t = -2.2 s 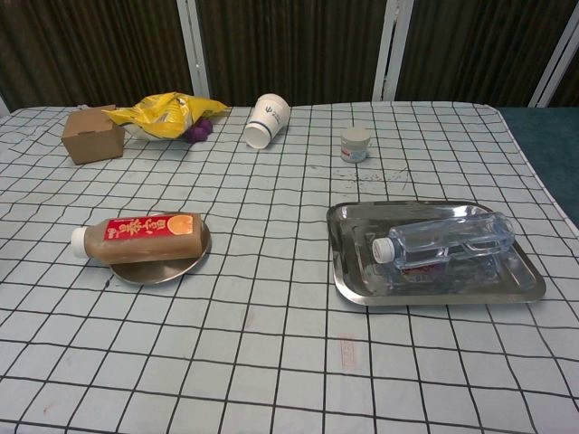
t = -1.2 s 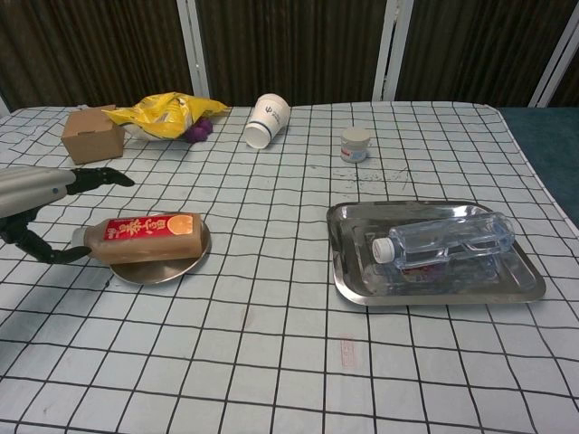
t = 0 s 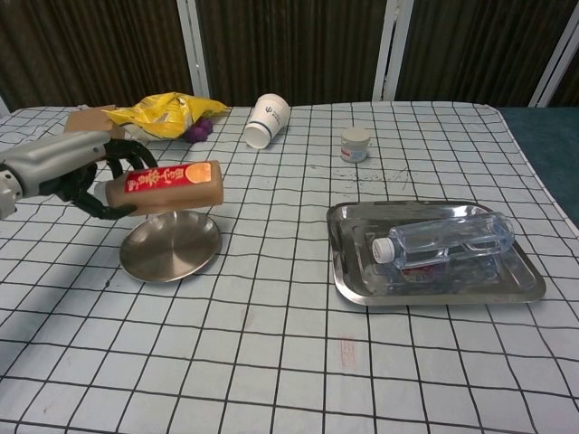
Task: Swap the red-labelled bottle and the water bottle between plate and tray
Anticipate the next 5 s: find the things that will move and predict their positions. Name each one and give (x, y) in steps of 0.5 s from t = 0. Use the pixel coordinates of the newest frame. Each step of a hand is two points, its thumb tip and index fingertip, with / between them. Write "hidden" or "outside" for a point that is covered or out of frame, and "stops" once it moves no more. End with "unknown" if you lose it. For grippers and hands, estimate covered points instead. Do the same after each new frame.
red-labelled juice bottle: (163, 188) (197, 150) (236, 177) (244, 187) stops
clear water bottle: (445, 241) (445, 241) (445, 241) (445, 241) (445, 242) (443, 240) (376, 234) (283, 274) (246, 289) (242, 274) (242, 275)
left robot hand: (137, 208)/(158, 170) (175, 165)/(190, 131) (204, 181)/(224, 139) (147, 188)/(171, 121) (0, 212)/(14, 137) outside outside outside outside outside outside
right robot hand: outside outside outside (547, 248)/(521, 178) (445, 262)/(404, 195) (423, 268)/(405, 218) (351, 267)/(331, 205) (267, 312)/(243, 245) (251, 295)/(224, 217) (271, 229)/(244, 139) (273, 210)/(265, 141)

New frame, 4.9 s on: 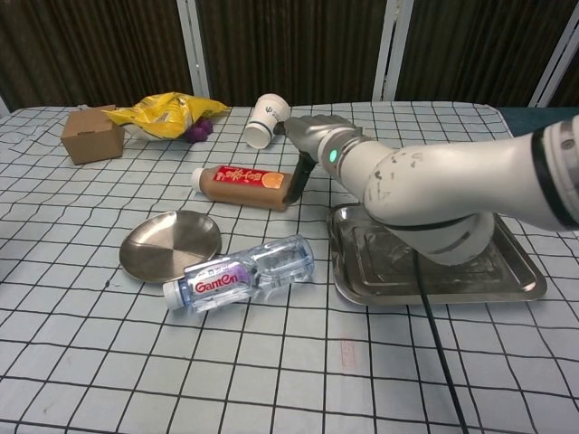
red-labelled juice bottle: (244, 187) (243, 191) (244, 184) (296, 140) (464, 168) (479, 216) (457, 247) stops
clear water bottle: (242, 275) (242, 275) (242, 275) (242, 275) (242, 275) (242, 275) (242, 275) (242, 275) (240, 273) (233, 268) (200, 223)
left robot hand: outside outside outside outside (1, 227)/(20, 143) (29, 248)/(72, 160) (74, 263)/(128, 175) (172, 292)/(223, 212) (241, 306)/(282, 228) (246, 289)/(275, 230) (210, 244)/(245, 191)
right robot hand: (285, 203)/(274, 132) (254, 216)/(252, 161) (247, 202)/(250, 162) (300, 155)/(300, 115) (481, 188)/(464, 139) (503, 230)/(475, 164) (493, 249)/(453, 156) outside outside outside outside

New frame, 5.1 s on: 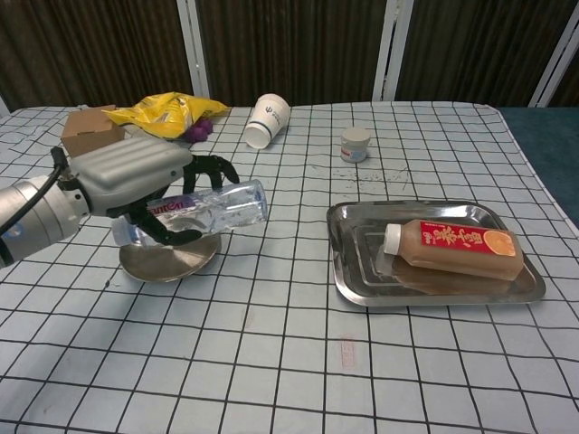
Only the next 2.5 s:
clear water bottle: (193, 213) (162, 225) (160, 233) (158, 238) (156, 243) (156, 246)
left robot hand: (202, 234)/(238, 183) (170, 243)/(211, 191) (166, 248)/(213, 186) (164, 255)/(214, 190) (162, 258)/(215, 190) (158, 256)/(212, 187)

